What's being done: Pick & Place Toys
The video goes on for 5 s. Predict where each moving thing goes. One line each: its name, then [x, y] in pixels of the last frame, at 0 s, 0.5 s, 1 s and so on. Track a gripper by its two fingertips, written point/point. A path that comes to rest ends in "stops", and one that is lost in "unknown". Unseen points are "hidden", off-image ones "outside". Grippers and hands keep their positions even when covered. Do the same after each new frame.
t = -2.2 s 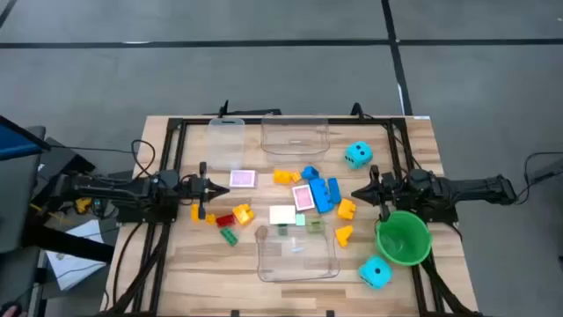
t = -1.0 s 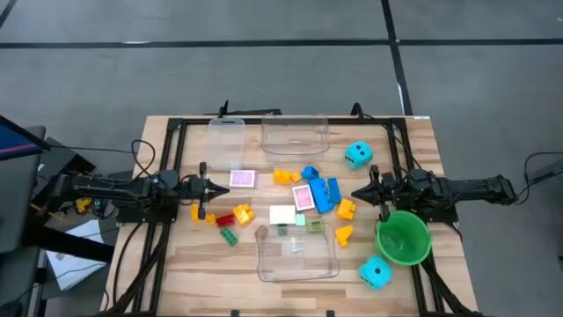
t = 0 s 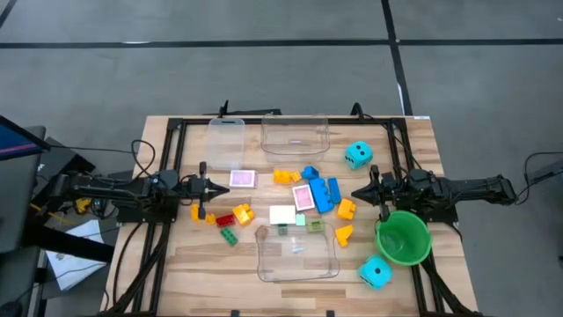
robot's left gripper: [230, 190]/[230, 190] [230, 188]/[230, 189] [201, 165]/[201, 165] [192, 162]/[192, 163] [188, 148]/[189, 151] [229, 143]/[235, 168] [244, 166]/[248, 192] [227, 175]/[235, 196] [204, 194]/[211, 213] [193, 201]/[198, 221] [191, 197]/[197, 217]
robot's right gripper: [351, 193]/[351, 193] [351, 193]/[351, 193] [353, 190]/[353, 190] [357, 184]/[357, 184] [374, 164]/[374, 162] [366, 171]/[367, 154] [370, 188]/[366, 169] [370, 181]/[367, 162] stops

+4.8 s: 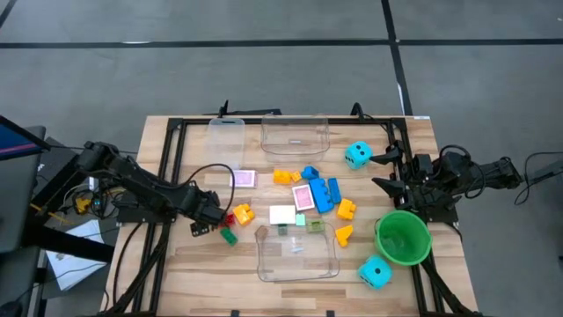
yellow sloped block: hidden [196, 212] [196, 212] [196, 212] [196, 212] hidden hidden [215, 212] [248, 207] [279, 220] [288, 239]
robot's left gripper: [194, 199]/[199, 219] [190, 196]/[197, 216] [191, 200]/[199, 218] [189, 203]/[198, 219] [192, 206]/[197, 216] [196, 209]/[198, 213] [202, 212]/[202, 212] [207, 205]/[207, 205] [249, 197]/[249, 197] [288, 215]/[288, 215] [292, 239]/[292, 240]

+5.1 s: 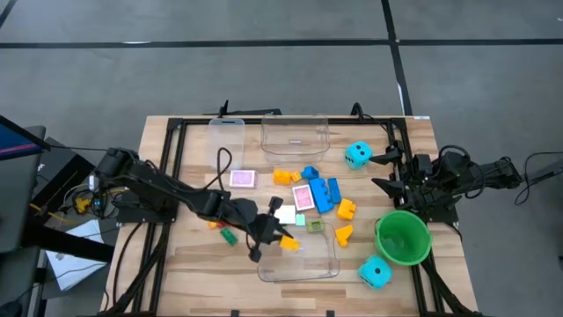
yellow sloped block: [289, 243] [291, 243] [293, 243] [302, 232] [306, 224] [307, 221] [307, 220] [308, 217] [316, 216] [316, 238] [313, 242]
robot's left gripper: [293, 238]/[293, 239] [288, 238]/[287, 240] [294, 224]/[290, 239] [305, 209]/[304, 226] [307, 203]/[307, 219] [307, 203]/[308, 216] [307, 203]/[308, 215] [304, 201]/[305, 213] [275, 204]/[275, 216] [266, 199]/[265, 211] [266, 198]/[266, 210]
robot's right gripper: [371, 179]/[368, 159] [371, 178]/[368, 159] [371, 178]/[368, 159] [366, 215]/[357, 194] [323, 230]/[316, 209] [312, 227]/[308, 207] [311, 221]/[309, 211] [311, 216]/[310, 208] [325, 215]/[324, 207] [317, 239]/[315, 232] [316, 243]/[314, 235]

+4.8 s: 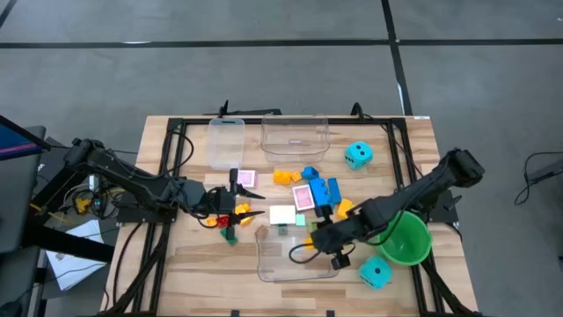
robot's left gripper: [266, 198]/[266, 210] [266, 198]/[266, 210] [260, 200]/[260, 212] [237, 184]/[243, 203] [240, 180]/[246, 198] [238, 198]/[242, 215] [230, 208]/[234, 224] [225, 211]/[230, 225] [224, 210]/[229, 224] [225, 212]/[229, 222] [227, 208]/[230, 216]
robot's right gripper: [315, 244]/[313, 237] [318, 239]/[317, 230] [321, 213]/[322, 204] [324, 216]/[328, 201] stops

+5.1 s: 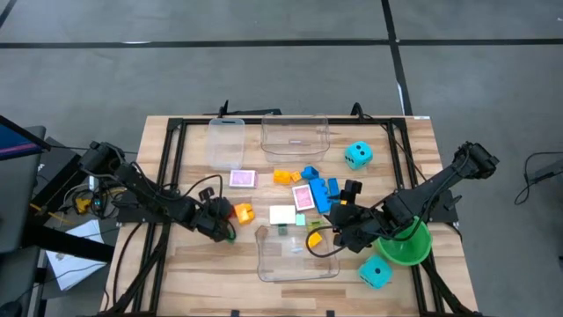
red brick: [229, 212] [236, 201] [252, 199] [294, 191] [305, 190] [306, 190] [306, 189] [308, 188] [312, 188] [321, 202] [321, 229]
robot's left gripper: [227, 207]/[230, 215] [239, 194]/[241, 204] [256, 191]/[258, 202] [300, 182]/[302, 190] [308, 182]/[310, 189] [308, 184]/[310, 191] [308, 184]/[310, 191] [307, 183]/[310, 190] [292, 167]/[298, 177] [273, 158]/[279, 169] [255, 163]/[259, 173]
robot's right gripper: [324, 214]/[327, 198] [323, 213]/[326, 197] [315, 207]/[320, 191] [309, 206]/[316, 189] [311, 206]/[318, 190] [311, 196]/[321, 181] [303, 192]/[313, 177] [306, 190]/[310, 183] [311, 187]/[314, 182] [323, 204]/[325, 197] [320, 237]/[319, 231]

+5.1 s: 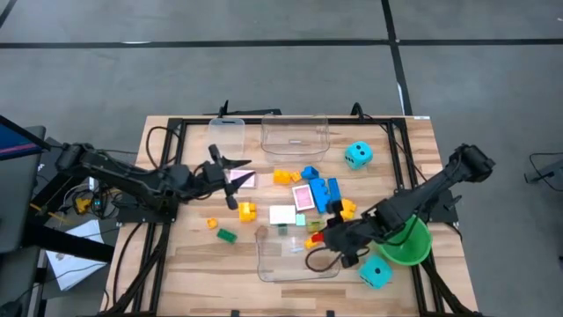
red brick: [320, 237] [325, 245] [322, 243] [319, 259] [318, 265] stops
dark green brick: [227, 236] [227, 236] [227, 236] [227, 236] [227, 236] [227, 236] [227, 236] [227, 236] [227, 236] [228, 233] [238, 221]
robot's left gripper: [252, 161]/[256, 171] [253, 162]/[256, 171] [253, 162]/[256, 171] [253, 162]/[256, 171] [253, 171]/[257, 183] [244, 208]/[242, 227] [235, 222]/[233, 240] [231, 229]/[228, 247] [227, 227]/[225, 243] [228, 231]/[227, 238] [240, 214]/[239, 223]
robot's right gripper: [322, 240]/[321, 234] [326, 247]/[324, 241] [325, 244]/[322, 237] [326, 246]/[322, 235] [326, 246]/[323, 234] [326, 244]/[323, 233] [326, 244]/[323, 233] [326, 244]/[323, 233] [326, 244]/[323, 233] [326, 245]/[322, 234] [313, 240]/[310, 229]

